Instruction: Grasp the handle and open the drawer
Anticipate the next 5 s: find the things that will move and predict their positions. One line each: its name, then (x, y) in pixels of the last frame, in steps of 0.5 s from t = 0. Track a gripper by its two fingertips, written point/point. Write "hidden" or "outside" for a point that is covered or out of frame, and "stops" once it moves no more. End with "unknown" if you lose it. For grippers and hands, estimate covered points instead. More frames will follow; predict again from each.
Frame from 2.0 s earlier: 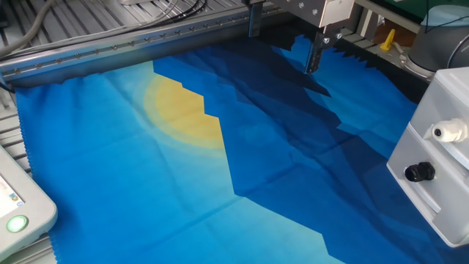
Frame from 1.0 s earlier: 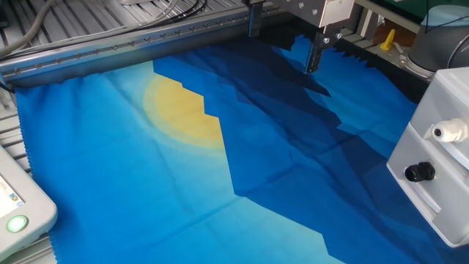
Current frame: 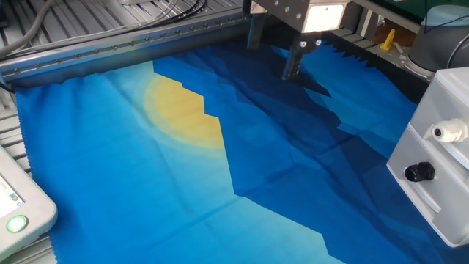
black two-finger gripper: (252, 48)/(289, 79) (256, 53)/(281, 75) (265, 63)/(270, 67) (266, 66)/(271, 70) (271, 71)/(276, 74) (277, 77)/(282, 80) (290, 79)/(296, 82) (319, 77)/(324, 80) (365, 70)/(371, 73) (376, 68)/(381, 70) (372, 69)/(377, 71)

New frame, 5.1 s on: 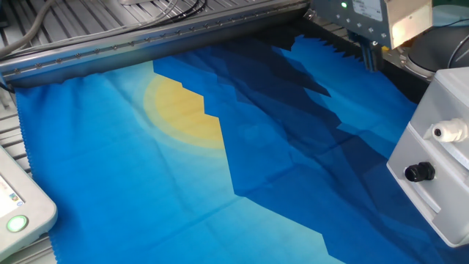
black two-finger gripper: (370, 70)/(375, 72) (368, 76)/(373, 78) (369, 82)/(374, 85) (371, 84)/(376, 87) (369, 85)/(375, 88) (368, 87)/(373, 89) (366, 89)/(372, 91) (364, 90)/(370, 93) (364, 92)/(369, 94) (362, 96)/(367, 98) (360, 97)/(366, 99)

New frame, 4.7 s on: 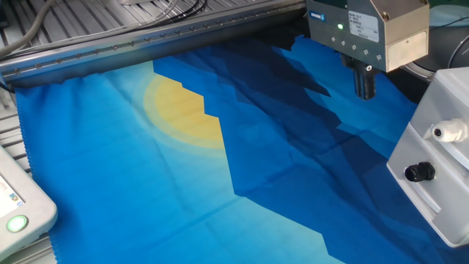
black two-finger gripper: (361, 97)/(366, 99) (360, 97)/(366, 100) (362, 97)/(368, 99) (363, 96)/(370, 98) (369, 97)/(376, 99) (377, 101)/(384, 103) (375, 105)/(382, 107) (372, 109)/(380, 111) (369, 112)/(375, 114) (375, 130)/(382, 132) (384, 150)/(392, 154)

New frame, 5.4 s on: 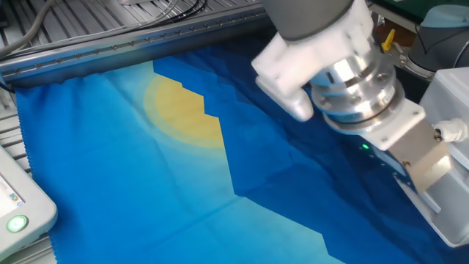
black two-finger gripper: (391, 167)/(399, 171) (396, 163)/(405, 166) (401, 164)/(410, 168) (397, 164)/(406, 167) (398, 166)/(407, 170) (404, 170)/(413, 173) (407, 170)/(416, 174) (407, 171)/(416, 174) stops

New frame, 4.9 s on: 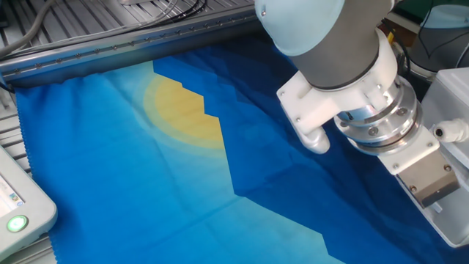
translucent plastic drawer cabinet: (442, 153) (440, 153) (439, 154) (441, 157) (443, 161) (442, 163) (442, 165) (441, 166) stops
translucent drawer with black knob: (429, 178) (427, 179) (427, 180) (429, 184) (430, 188) (430, 190) (429, 192) (428, 193) stops
black two-finger gripper: (405, 172)/(413, 176) (402, 175)/(410, 178) (402, 177)/(411, 180) (404, 180)/(413, 184) (405, 184)/(413, 188) (403, 186)/(412, 190) (401, 189)/(410, 193) (400, 190)/(409, 194) (400, 191)/(409, 195) (398, 193)/(407, 197) (397, 195)/(406, 199)

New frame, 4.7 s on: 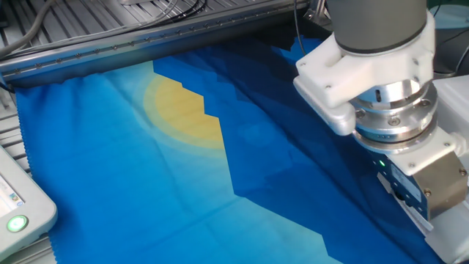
translucent plastic drawer cabinet: (440, 168) (440, 169) (440, 169) (438, 169) (436, 169) (434, 169) (433, 169) stops
translucent drawer with black knob: (427, 195) (426, 197) (426, 198) (424, 197) (420, 198) (416, 198) (415, 199) (415, 201) (413, 201) (411, 202) (409, 203)
black two-finger gripper: (398, 194)/(407, 198) (397, 195)/(406, 200) (396, 197)/(405, 201) (394, 196)/(403, 200) (389, 197)/(398, 201) (385, 197)/(394, 201) (383, 198)/(392, 202) (383, 199)/(392, 204) (381, 200)/(390, 205) (379, 201)/(388, 205) (376, 202)/(384, 206)

